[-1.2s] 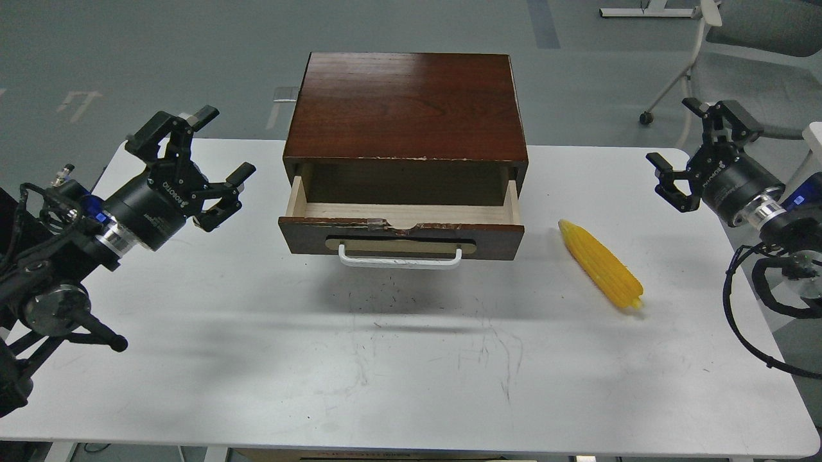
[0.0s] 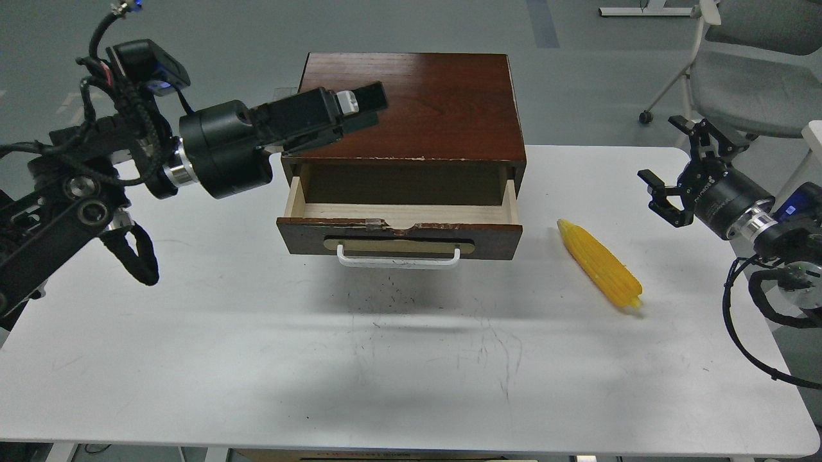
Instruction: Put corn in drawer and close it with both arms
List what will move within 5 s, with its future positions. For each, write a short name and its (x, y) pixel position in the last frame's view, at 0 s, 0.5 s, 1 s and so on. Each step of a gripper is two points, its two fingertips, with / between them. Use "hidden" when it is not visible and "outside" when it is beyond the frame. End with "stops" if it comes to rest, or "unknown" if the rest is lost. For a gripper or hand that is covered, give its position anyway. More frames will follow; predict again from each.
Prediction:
yellow corn cob: (602, 266) (602, 266) (602, 266) (607, 261) (600, 171) (509, 115) (425, 156) (412, 186) (419, 192) (435, 191) (432, 201)
robot's left gripper: (370, 80)/(370, 104) (401, 105)/(394, 119) (314, 33)/(333, 86) (292, 25)/(316, 82) (294, 28)/(317, 85) (288, 27)/(311, 84) outside/(250, 59) outside/(243, 58) outside/(242, 59) outside/(247, 62) (237, 20)/(266, 80)
robot's right gripper: (676, 117)/(645, 167) (623, 171)/(647, 198) (605, 236)/(644, 228) (613, 263)/(616, 262) (630, 187)/(630, 187) (516, 98)/(516, 98) (432, 179)/(432, 179) (425, 195)/(428, 184) (419, 214)/(435, 163) (429, 103)/(466, 63) (578, 30)/(587, 75)

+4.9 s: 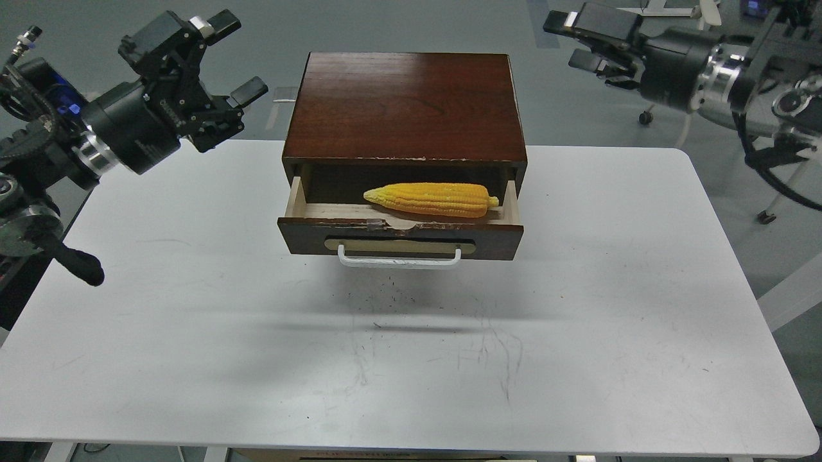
yellow corn cob: (433, 199) (430, 208) (430, 207) (430, 207) (430, 207) (430, 200) (431, 189) (430, 173) hidden hidden hidden
wooden drawer with white handle: (401, 218) (401, 218) (401, 218) (401, 218) (401, 218) (401, 213) (402, 204) (402, 192) (403, 186) stops
robot's left gripper: (227, 11)/(259, 73) (342, 106)/(342, 132) (451, 257)/(451, 257) (422, 294)/(422, 294) (403, 275)/(403, 275) (395, 261)/(395, 261) (390, 247)/(390, 247) (380, 223)/(380, 223) (370, 215)/(370, 215) (368, 201)/(368, 201) (276, 98)/(293, 146)
robot's right gripper: (553, 26)/(573, 62) (662, 93)/(641, 142) (659, 118)/(641, 166) (657, 127)/(639, 174) (658, 129)/(640, 176) (658, 133)/(640, 179) (656, 135)/(639, 182) (656, 143)/(638, 189) (655, 146)/(638, 192) (657, 148)/(640, 194) (670, 122)/(647, 169)

